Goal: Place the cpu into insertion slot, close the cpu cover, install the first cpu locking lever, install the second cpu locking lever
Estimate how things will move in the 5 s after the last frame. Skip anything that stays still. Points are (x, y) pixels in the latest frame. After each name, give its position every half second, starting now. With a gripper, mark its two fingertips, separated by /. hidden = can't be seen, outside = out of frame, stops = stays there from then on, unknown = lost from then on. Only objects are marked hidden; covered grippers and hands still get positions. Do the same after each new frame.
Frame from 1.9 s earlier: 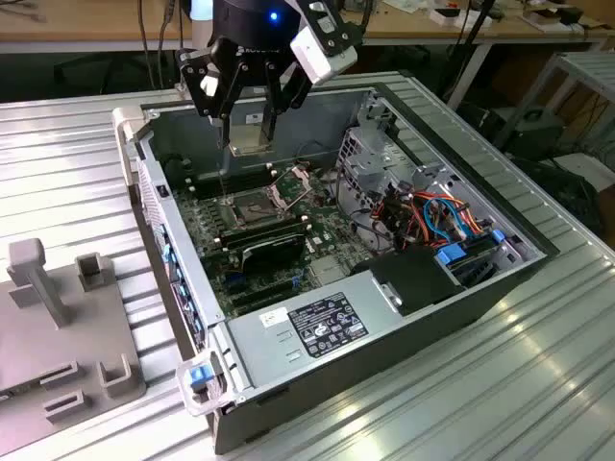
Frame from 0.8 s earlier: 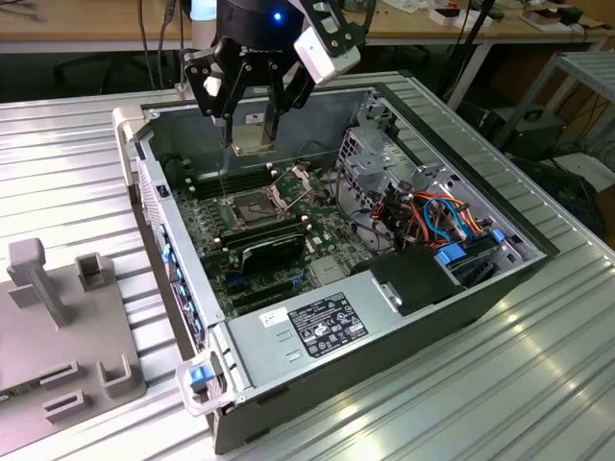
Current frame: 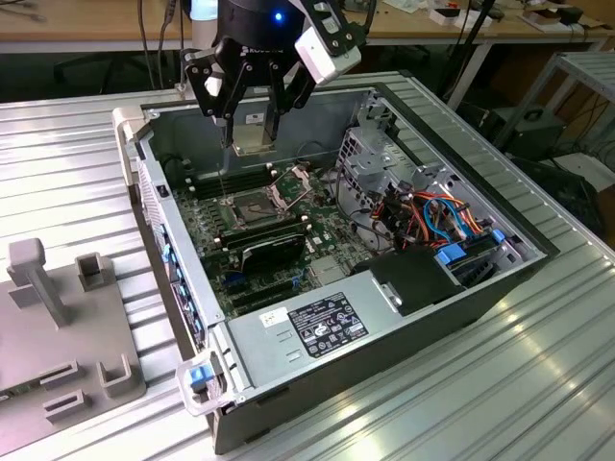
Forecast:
square silver CPU: (252, 140) (255, 142) (258, 143) (261, 145) (264, 147) (265, 148) (266, 149) (268, 154) (269, 157) (271, 160) (271, 163)
gripper: (268, 136)/(231, 141) (268, 136)/(231, 141) (272, 137)/(236, 142) (278, 141)/(242, 144) (283, 145)/(247, 147) (283, 145)/(247, 148) (284, 147)/(248, 149) (285, 152)/(250, 152) (288, 156)/(253, 155) stops

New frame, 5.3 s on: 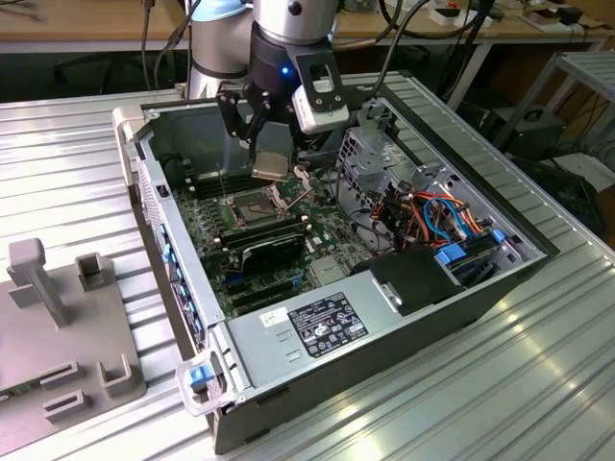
square silver CPU: (271, 166) (268, 165) (268, 168) (268, 171) (268, 174) (268, 176) (268, 176) (268, 178) (268, 180) (266, 180) (263, 180)
gripper: (289, 164)/(255, 160) (287, 165)/(254, 160) (287, 167)/(254, 161) (288, 172)/(256, 165) (288, 177)/(257, 168) (287, 178)/(257, 169) (288, 179)/(258, 169) (287, 182)/(259, 170) (288, 184)/(261, 170) (285, 182)/(259, 169) (283, 183)/(257, 169)

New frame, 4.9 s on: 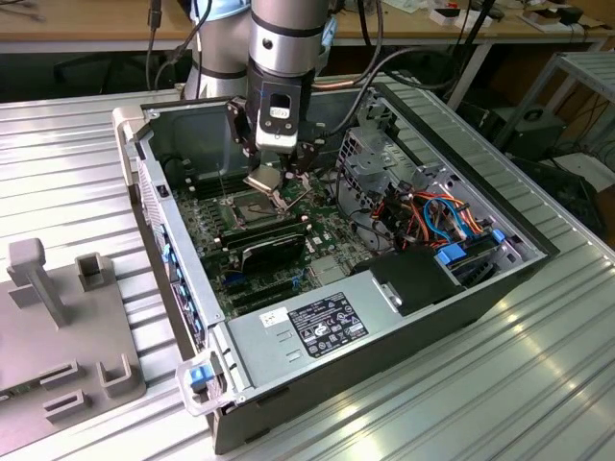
square silver CPU: (263, 180) (263, 182) (262, 184) (261, 186) (259, 188) (258, 190) stops
gripper: (283, 182)/(257, 169) (282, 185)/(258, 171) (281, 189)/(259, 173) (279, 189)/(258, 173) (278, 192)/(258, 175) (276, 197)/(259, 179) stops

